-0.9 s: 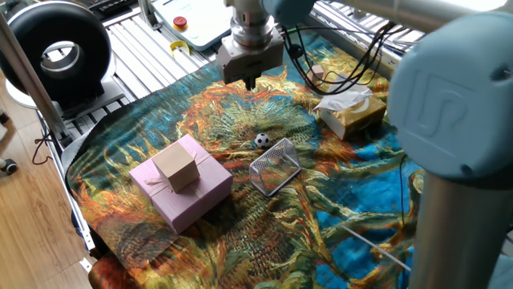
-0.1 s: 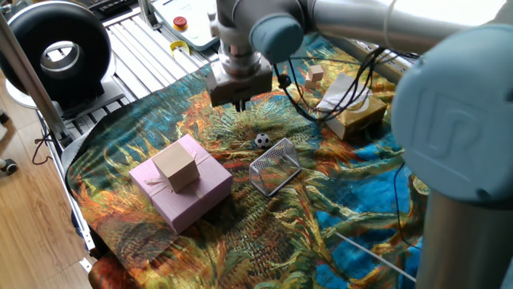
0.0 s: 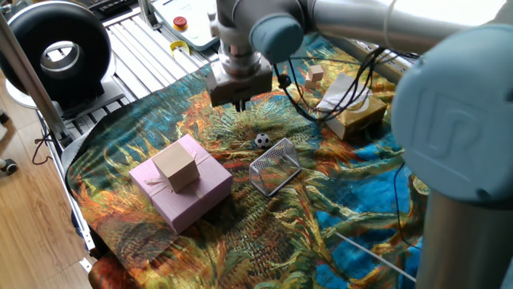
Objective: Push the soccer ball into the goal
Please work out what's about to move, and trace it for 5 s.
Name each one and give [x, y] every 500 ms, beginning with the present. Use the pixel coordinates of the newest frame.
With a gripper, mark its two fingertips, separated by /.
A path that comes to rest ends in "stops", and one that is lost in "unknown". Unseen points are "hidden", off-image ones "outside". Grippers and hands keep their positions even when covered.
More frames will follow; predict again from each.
small soccer ball: [262, 140] [262, 140] [262, 140] [262, 140] [263, 141] [266, 144] [271, 149] [273, 152] stops
gripper: [240, 110]/[243, 109] [244, 120]/[247, 120] [255, 121]/[258, 120] [258, 123]/[261, 122] [258, 126]/[261, 126] [262, 133]/[265, 132] [267, 139]/[270, 139] stops

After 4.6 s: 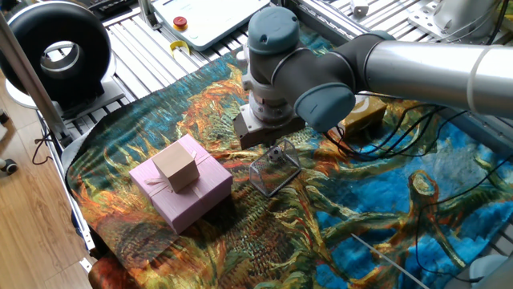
small soccer ball: [274, 153] [274, 153] [274, 153] [277, 156] [285, 164] [291, 168] stops
white miniature goal: [275, 167] [275, 167] [275, 167] [276, 168] [281, 171] [285, 176] stops
gripper: [270, 144]/[273, 143] [267, 143]/[270, 142] [267, 143]/[269, 142] [270, 148]/[273, 147] [275, 159]/[277, 158] [282, 166]/[284, 165] [277, 152]/[279, 151] [277, 140]/[280, 139] [287, 132]/[290, 131] stops

